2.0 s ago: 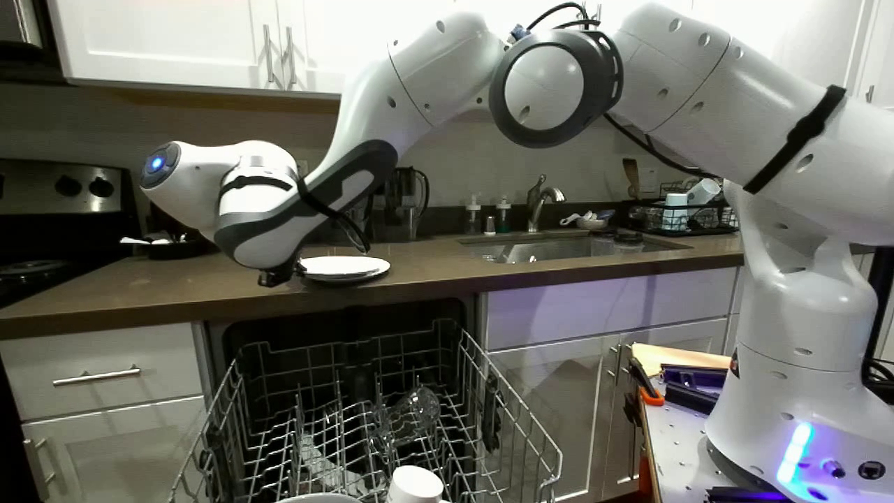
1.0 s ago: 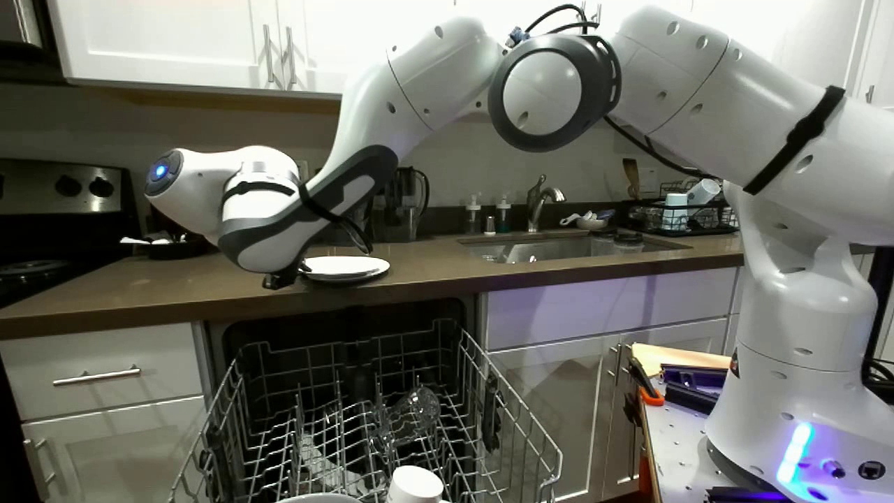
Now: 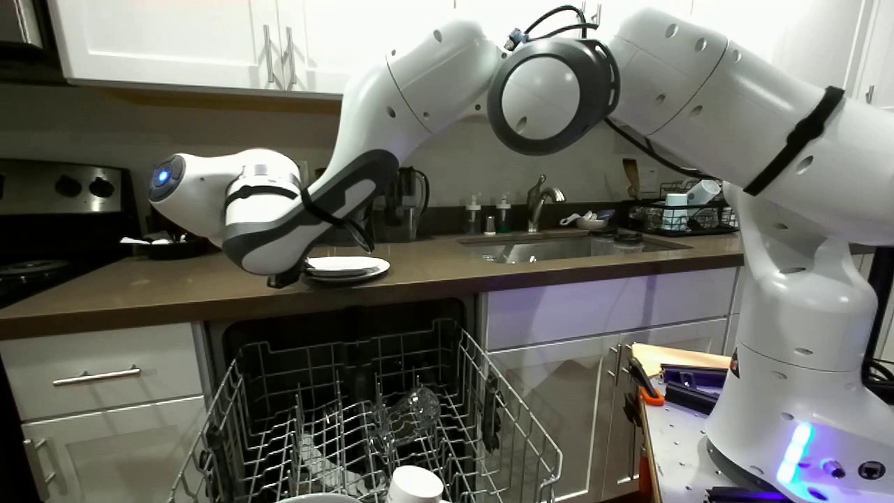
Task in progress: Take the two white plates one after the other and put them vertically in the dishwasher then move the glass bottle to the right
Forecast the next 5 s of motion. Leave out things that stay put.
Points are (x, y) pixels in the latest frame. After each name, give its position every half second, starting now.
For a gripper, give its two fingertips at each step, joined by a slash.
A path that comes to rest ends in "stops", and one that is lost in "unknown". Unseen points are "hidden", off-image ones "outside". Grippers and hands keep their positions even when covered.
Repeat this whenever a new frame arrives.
gripper: (310, 269)/(309, 273) (311, 268)/(310, 271) (313, 262)/(312, 266) (310, 246)/(309, 250) (313, 249)/(311, 255) (309, 255)/(304, 266) (311, 263)/(305, 276) (312, 266)/(305, 280) (314, 270)/(309, 281) (317, 269)/(313, 278) (316, 268)/(314, 271)

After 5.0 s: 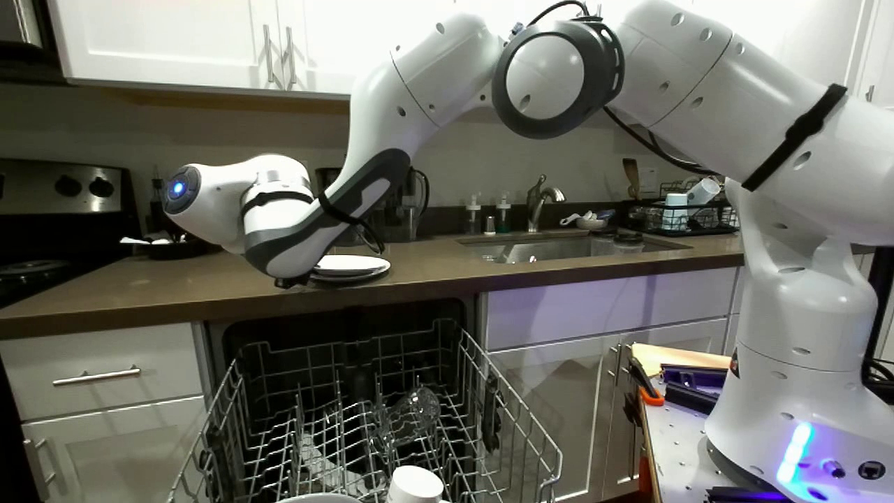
white plate: (345, 264) (347, 264) (352, 264) (352, 261) (352, 258) (352, 256) (356, 257) (360, 262) (356, 280) (352, 299) (344, 332)
gripper: (316, 268)/(314, 271) (318, 265)/(317, 268) (324, 266)/(323, 268) (322, 264)/(321, 266) (320, 261)/(319, 263) (320, 260)/(319, 263) (324, 263)/(323, 266) (327, 267)/(326, 271) (337, 272)/(336, 275) (323, 288)/(321, 290) (314, 313)/(312, 315)

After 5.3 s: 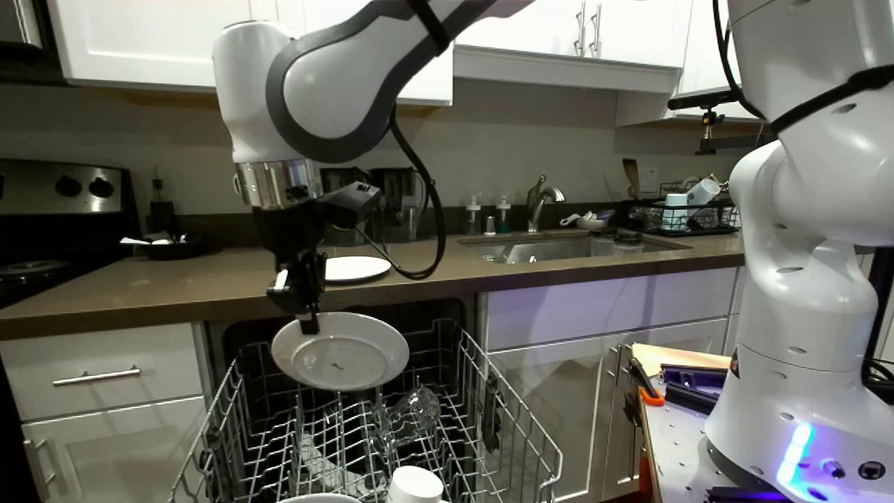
white plate: (339, 351) (333, 382) (327, 403) (315, 416) (299, 431) (295, 450) (299, 470) (294, 485) (293, 494) (293, 502) (304, 502)
gripper: (313, 329)/(312, 331) (309, 353)/(308, 355) (308, 369)/(307, 371) (294, 381)/(293, 382) (277, 394)/(276, 396) (272, 412)/(270, 414) (279, 437)/(278, 439) (274, 454)/(273, 456) (273, 464)/(272, 467) (270, 478)/(269, 480) (269, 473)/(264, 492)

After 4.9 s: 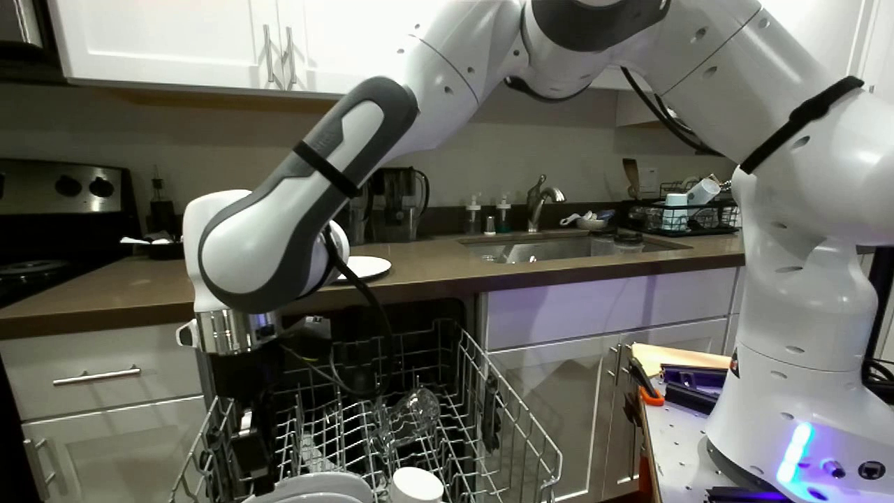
gripper: (270, 477)/(266, 490) (271, 459)/(265, 478) (287, 412)/(278, 427) (329, 371)/(305, 399) (358, 365)/(330, 393) (393, 359)/(366, 385) (412, 353)/(386, 377) (412, 353)/(385, 377) (409, 358)/(382, 382) (432, 370)/(407, 395) (442, 384)/(419, 411)

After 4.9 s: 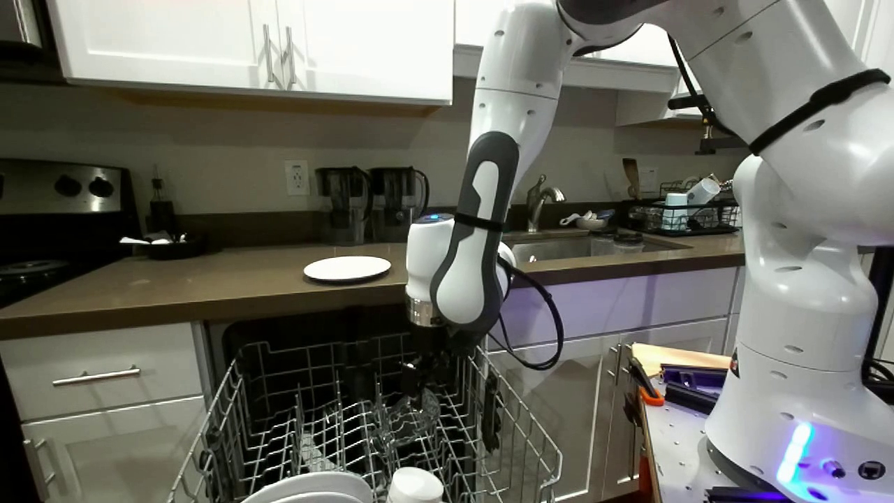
clear glass bottle: (411, 416) (411, 416) (411, 419) (411, 419) (398, 414) (385, 409) stops
gripper: (440, 381)/(417, 407) (437, 393)/(413, 420) (435, 400)/(415, 423) (435, 399)/(414, 422) (422, 386)/(402, 408) (395, 372)/(374, 394) (381, 372)/(359, 394) (385, 373)/(364, 395) (386, 373)/(365, 396) (386, 374)/(366, 397) (395, 376)/(373, 402)

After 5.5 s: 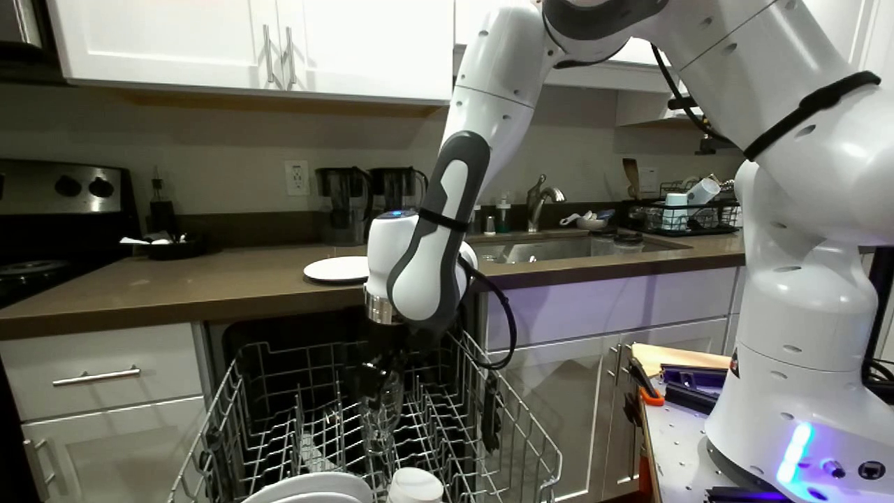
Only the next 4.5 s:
gripper: (398, 380)/(375, 407) (396, 398)/(375, 425) (397, 397)/(378, 422) (396, 396)/(377, 421) (396, 392)/(374, 420) (392, 389)/(369, 417) (392, 389)/(371, 414) stops

